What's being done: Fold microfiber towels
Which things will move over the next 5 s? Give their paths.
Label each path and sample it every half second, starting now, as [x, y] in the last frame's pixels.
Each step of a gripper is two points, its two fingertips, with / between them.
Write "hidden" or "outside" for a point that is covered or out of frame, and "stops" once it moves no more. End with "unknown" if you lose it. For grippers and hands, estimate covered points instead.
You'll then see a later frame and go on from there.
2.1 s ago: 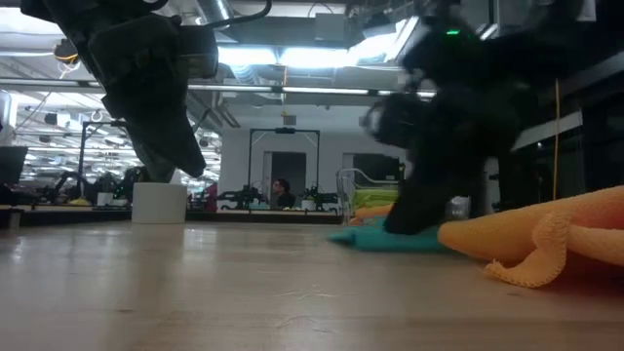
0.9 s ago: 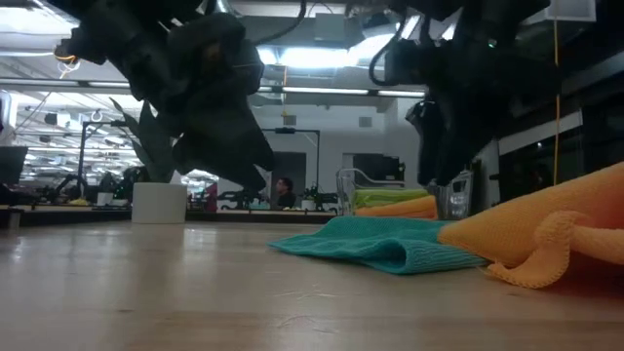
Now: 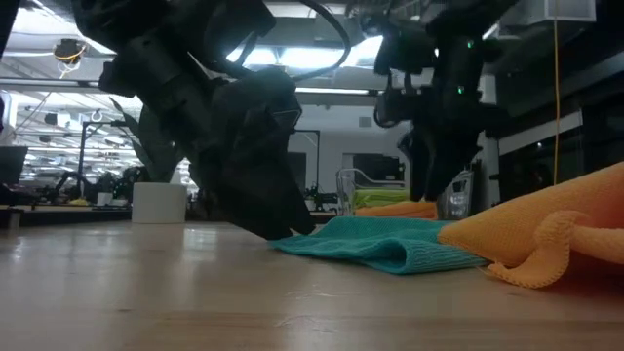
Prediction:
teal microfiber towel: [390, 244] [390, 244] [390, 244] [389, 242] [374, 227] [308, 182] [239, 83] [215, 73] [204, 159] [200, 196] [200, 208]
robot's left gripper: [280, 249]/[294, 239] [269, 256]/[280, 250] [265, 257]/[273, 256] [271, 253]/[273, 254] [271, 215]/[271, 215] [212, 99]/[212, 99] outside outside [103, 75]/[103, 75] [92, 104]/[92, 104] [59, 154]/[59, 154]
robot's right gripper: [423, 200]/[410, 200] [426, 235]/[416, 233] [426, 234]/[418, 233] [425, 234]/[419, 234] [419, 226]/[419, 226] [361, 110]/[361, 110] outside outside [284, 123]/[284, 123] [288, 140]/[288, 140] [321, 156]/[321, 156]

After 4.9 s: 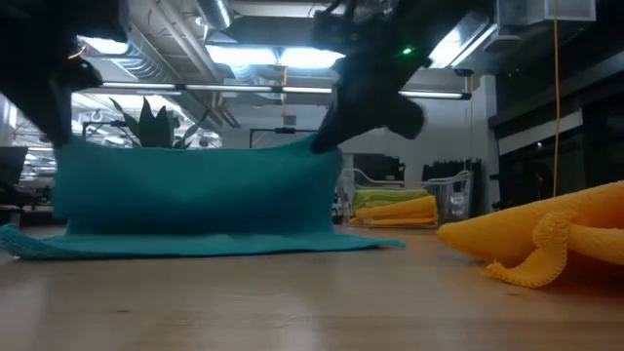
teal microfiber towel: [200, 206] [201, 218] [202, 230] [203, 237] [203, 237] [117, 257] [117, 256] [117, 255] [117, 255] [126, 264] [128, 260]
robot's left gripper: [65, 141]/[65, 141] [41, 186]/[41, 186] [43, 180]/[19, 171] [122, 115]/[114, 104] [139, 109]/[134, 100] [139, 108]/[133, 100] [139, 109]/[133, 100] [139, 108]/[134, 100] [148, 106]/[143, 99] stops
robot's right gripper: [311, 151]/[311, 151] [357, 198]/[355, 195] [374, 198]/[359, 190] [265, 131]/[283, 139] [197, 218]/[218, 219] [111, 277]/[118, 272] [125, 176]/[120, 191] [117, 193]/[133, 194] [182, 209]/[201, 209] [229, 234]/[244, 231] [204, 233]/[216, 230]

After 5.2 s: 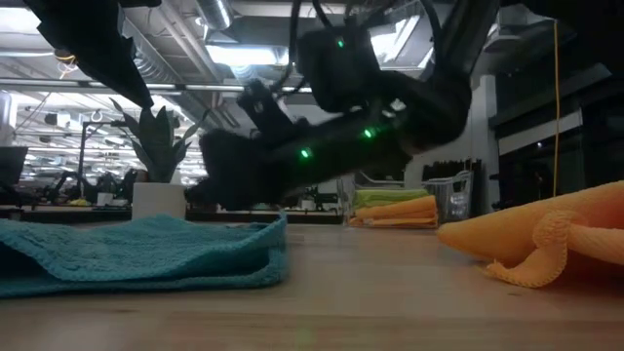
teal microfiber towel: [125, 254] [125, 254] [125, 254] [125, 254] [125, 254] [123, 256] [121, 258] [119, 258] [122, 253] [137, 141] [148, 192]
robot's left gripper: [150, 104]/[146, 96] [148, 80]/[141, 62] [114, 37]/outside [45, 98]/outside [21, 232]/outside outside outside outside outside outside [102, 122]/[102, 122]
robot's right gripper: [187, 197]/[199, 196] [231, 111]/[237, 115] [289, 74]/[287, 85] [255, 51]/[247, 89] [271, 210]/[239, 204] [276, 312]/[250, 282] [276, 314]/[254, 288] [268, 305]/[261, 297] [271, 270]/[271, 269] [278, 44]/[278, 44] [258, 129]/[258, 128]

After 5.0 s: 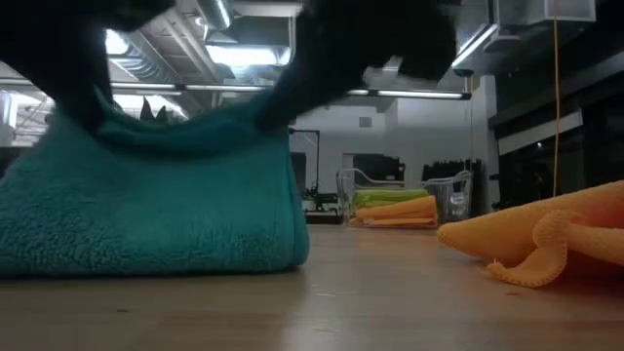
teal microfiber towel: [148, 192] [142, 224] [144, 233] stops
robot's left gripper: [102, 122]/[102, 122] [116, 185]/[116, 185] [137, 194]/[117, 205] [120, 127]/[99, 136] [96, 57]/[78, 56] [71, 106]/[50, 90] [101, 97]/[67, 67] [81, 145]/[27, 118] [59, 197]/outside [65, 197]/outside [95, 190]/[39, 181]
robot's right gripper: [258, 129]/[258, 128] [249, 179]/[249, 178] [249, 194]/[251, 188] [258, 147]/[263, 139] [407, 128]/[397, 126] [463, 172]/[441, 180] [299, 161]/[289, 169] [271, 180]/[264, 181] [259, 192]/[257, 190] [211, 138]/[218, 151] [227, 226]/[225, 217]

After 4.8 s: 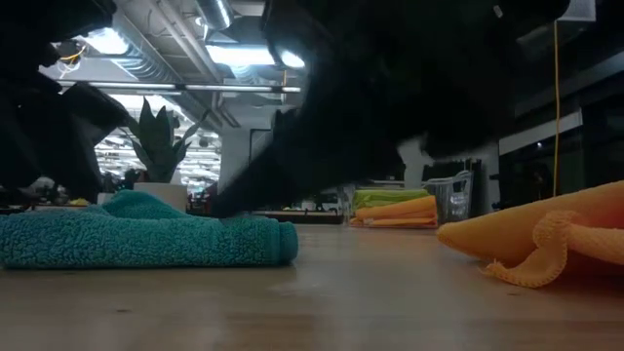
teal microfiber towel: [144, 235] [144, 236] [142, 237] [142, 238] [146, 231] [159, 211] [173, 191] [195, 164] [187, 200] [189, 210] [189, 218]
robot's left gripper: [95, 186]/[39, 176] [87, 235]/[31, 238] [79, 267]/[20, 280] [54, 280]/outside [53, 282]/outside [42, 284]/[31, 287] [8, 150]/[7, 150] [15, 37]/[15, 37] [90, 138]/[90, 138] [55, 123]/[55, 123] [93, 194]/[93, 194]
robot's right gripper: [214, 210]/[216, 205] [252, 254]/[246, 239] [252, 291]/[248, 268] [266, 306]/[259, 279] [272, 310]/[265, 283] [268, 296]/[268, 291] [307, 184]/[306, 185] [353, 126]/[352, 129] [313, 194]/[313, 195] [358, 172]/[357, 174] [319, 196]/[319, 197]

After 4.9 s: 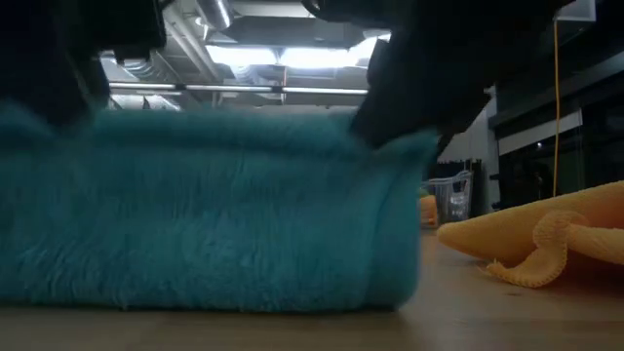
teal microfiber towel: [195, 210] [172, 243] [171, 247] [171, 239] [171, 238] [192, 237] [186, 239] [178, 241] [172, 243] stops
robot's left gripper: [77, 127]/[77, 127] [110, 246]/[110, 246] [105, 252]/[97, 243] [171, 167]/[165, 149] [168, 127]/[149, 91] [195, 215]/[186, 201] [138, 234]/[120, 220] [149, 217]/[129, 201] [149, 103]/[124, 79] [143, 26]/outside [147, 43]/[125, 21]
robot's right gripper: [357, 152]/[356, 154] [303, 253]/[304, 254] [304, 260]/[304, 260] [308, 264]/[309, 264] [308, 264]/[309, 264] [309, 265]/[309, 265] [304, 236]/[310, 240] [280, 144]/[288, 154] [234, 81]/[236, 101] [158, 166]/[177, 172] [130, 169]/[134, 168]

